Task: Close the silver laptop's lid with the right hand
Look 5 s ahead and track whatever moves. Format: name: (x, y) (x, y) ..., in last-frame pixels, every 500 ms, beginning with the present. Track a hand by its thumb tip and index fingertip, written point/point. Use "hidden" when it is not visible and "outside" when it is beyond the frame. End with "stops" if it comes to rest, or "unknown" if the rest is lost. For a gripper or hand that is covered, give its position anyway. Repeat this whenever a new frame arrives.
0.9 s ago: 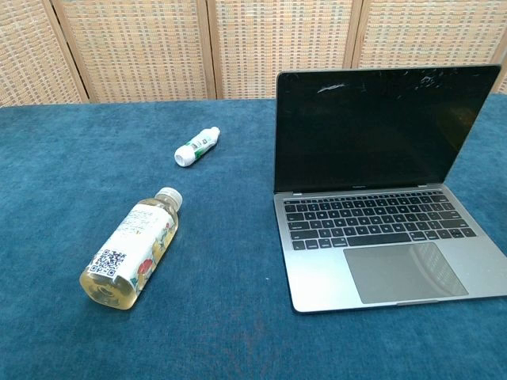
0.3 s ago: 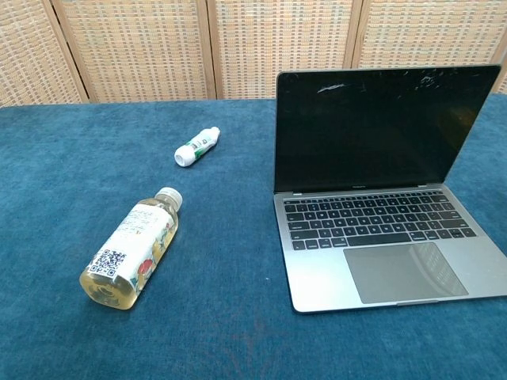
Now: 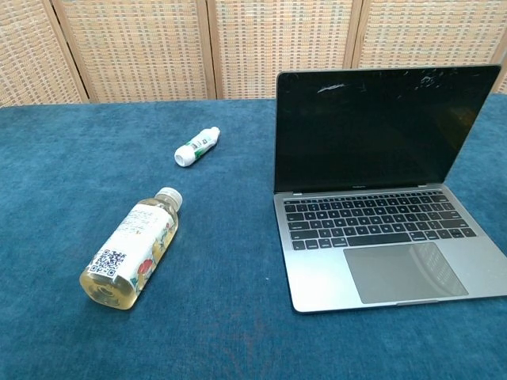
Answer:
silver laptop: (385, 187) (385, 187) (385, 187) (385, 187) (385, 187) (385, 187) (385, 187) (386, 188) (387, 195) (389, 203) (391, 215)
right robot hand: outside outside outside (505, 33)/(452, 15) (463, 44)/(408, 28) (443, 55)/(391, 45) (436, 60)/(388, 65) (434, 61)/(393, 76) (432, 60)/(400, 90) (441, 68)/(413, 106) (464, 84)/(431, 125)

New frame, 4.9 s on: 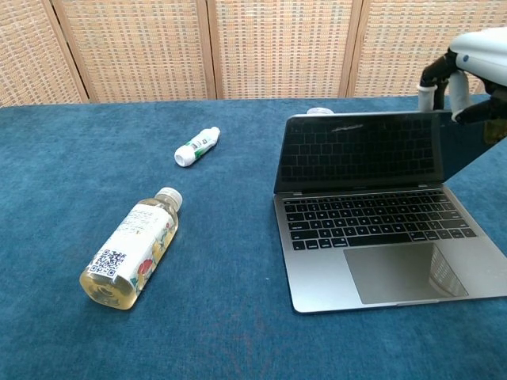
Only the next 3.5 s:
silver laptop: (391, 209) (392, 231) (392, 240) (391, 246) stops
right robot hand: (457, 73)/(425, 113) (482, 116)/(445, 156) (481, 166)/(442, 202) (475, 212)/(436, 244) (460, 245)/(428, 276) (463, 235)/(430, 265) (499, 165)/(466, 168) outside

